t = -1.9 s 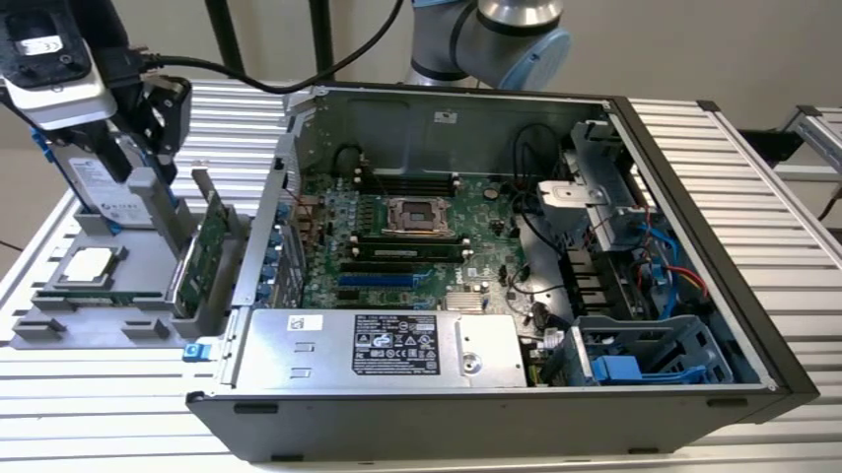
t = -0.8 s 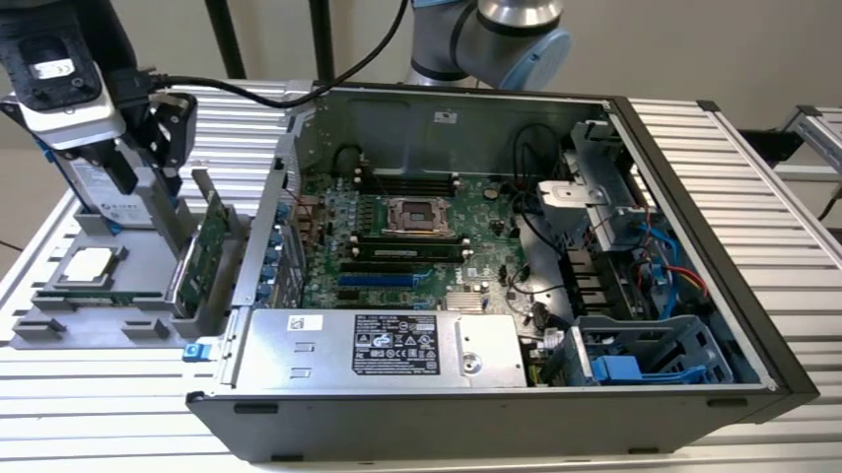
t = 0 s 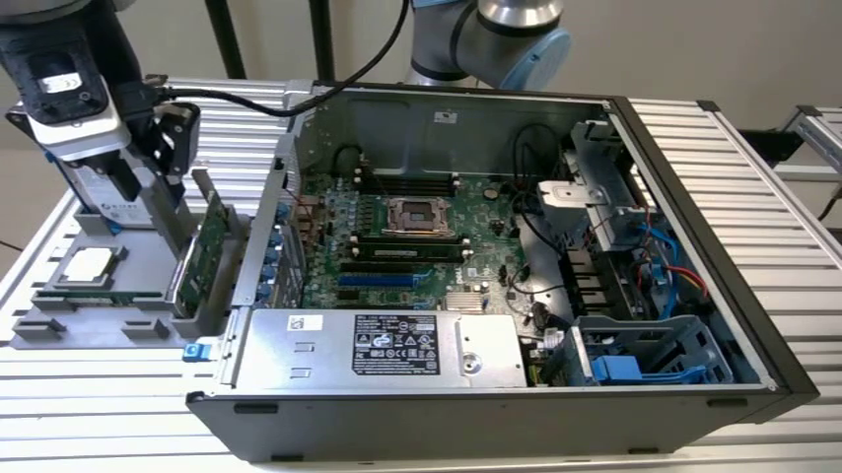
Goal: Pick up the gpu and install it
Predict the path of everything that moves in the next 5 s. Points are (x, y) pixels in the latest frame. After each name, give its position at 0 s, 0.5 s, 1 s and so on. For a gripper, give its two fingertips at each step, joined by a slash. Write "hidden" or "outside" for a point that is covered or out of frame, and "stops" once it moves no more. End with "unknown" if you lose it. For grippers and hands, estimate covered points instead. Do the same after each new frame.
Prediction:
gripper: (196, 190)/(101, 186) (197, 195)/(103, 190) (198, 198)/(105, 194) (200, 201)/(107, 197) (201, 204)/(109, 200) (202, 207)/(110, 203) (203, 210)/(111, 206) (204, 212)/(113, 208) (205, 214)/(114, 211) stops

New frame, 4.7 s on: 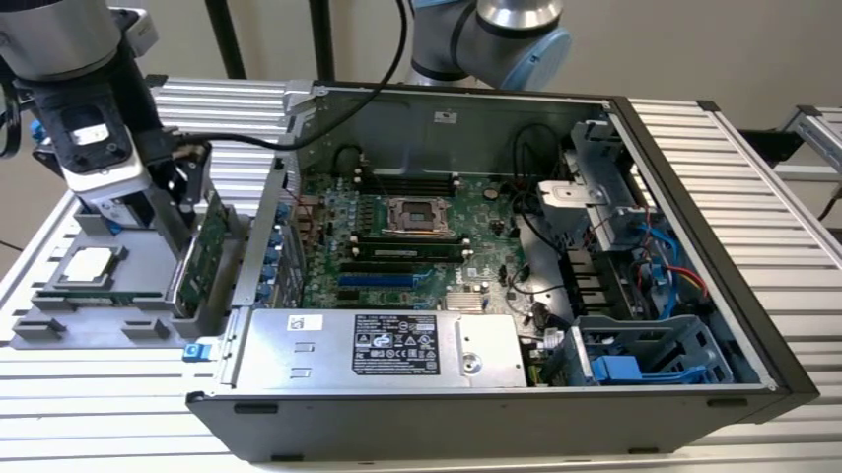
gripper: (206, 217)/(116, 214) (206, 220)/(117, 216) (207, 222)/(118, 218) (208, 223)/(120, 220) (209, 225)/(121, 222) (210, 230)/(123, 226) (212, 235)/(127, 231) (214, 239)/(129, 236) (215, 242)/(131, 239) stops

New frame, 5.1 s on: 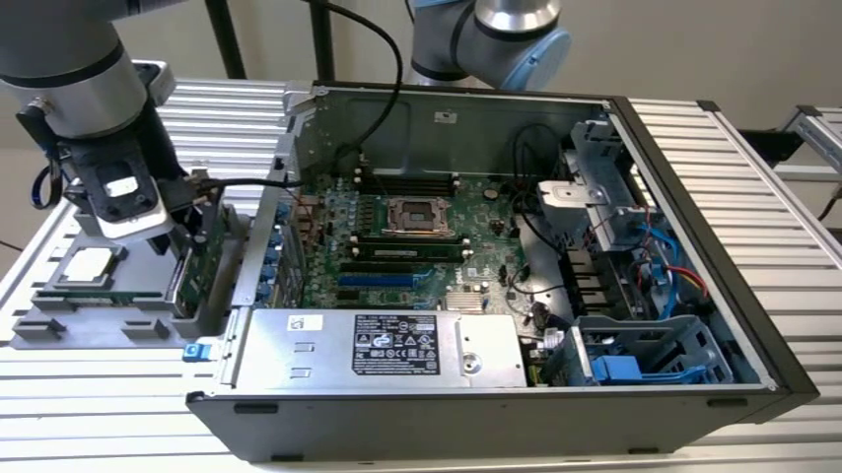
gripper: (217, 247)/(134, 244) (218, 249)/(135, 246) (218, 250)/(136, 247) (220, 254)/(139, 252) (222, 258)/(141, 256) (223, 262)/(144, 260) (224, 264)/(145, 262) (224, 265)/(145, 262) (224, 265)/(145, 262) (194, 269)/(182, 269) (189, 270)/(189, 270)

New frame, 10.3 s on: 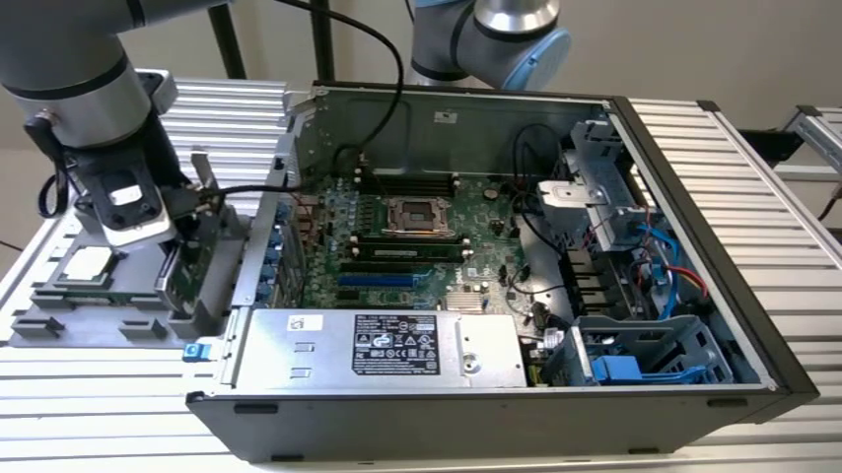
green graphics card: (191, 244) (190, 242) (189, 239) (187, 237) (186, 234) (184, 231) (182, 229) (181, 226) (180, 223) stops
gripper: (182, 257)/(182, 257) (181, 254)/(181, 254) (179, 252)/(179, 252) (178, 249)/(178, 249) (176, 245)/(176, 245) (175, 242)/(175, 242) (173, 238)/(173, 238) (171, 235)/(171, 235) (169, 232)/(169, 232) stops

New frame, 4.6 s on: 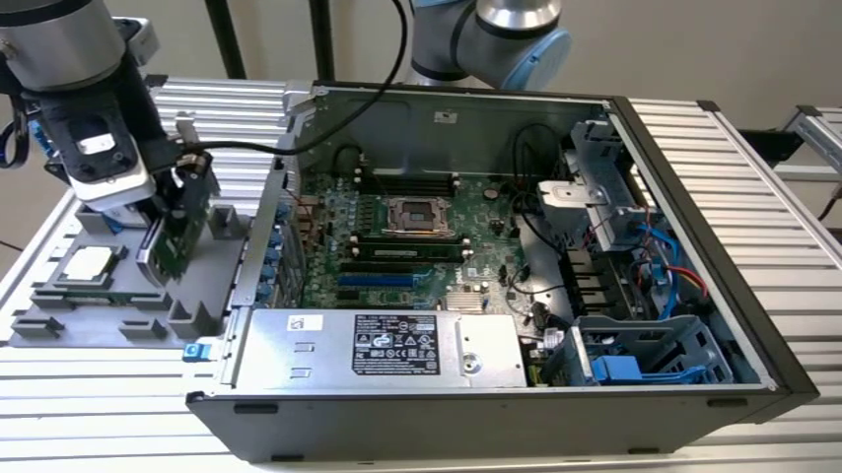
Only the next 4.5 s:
green graphics card: (178, 219) (176, 218) (175, 216) (174, 214) (173, 213) (172, 211) (171, 209) (170, 206) stops
gripper: (168, 229)/(168, 229) (167, 227)/(167, 227) (166, 225)/(166, 225) (165, 224)/(165, 224) (164, 222)/(164, 222) (164, 221)/(164, 221) (163, 219)/(163, 219) (162, 217)/(162, 217) (160, 213)/(160, 213) (158, 210)/(158, 210)

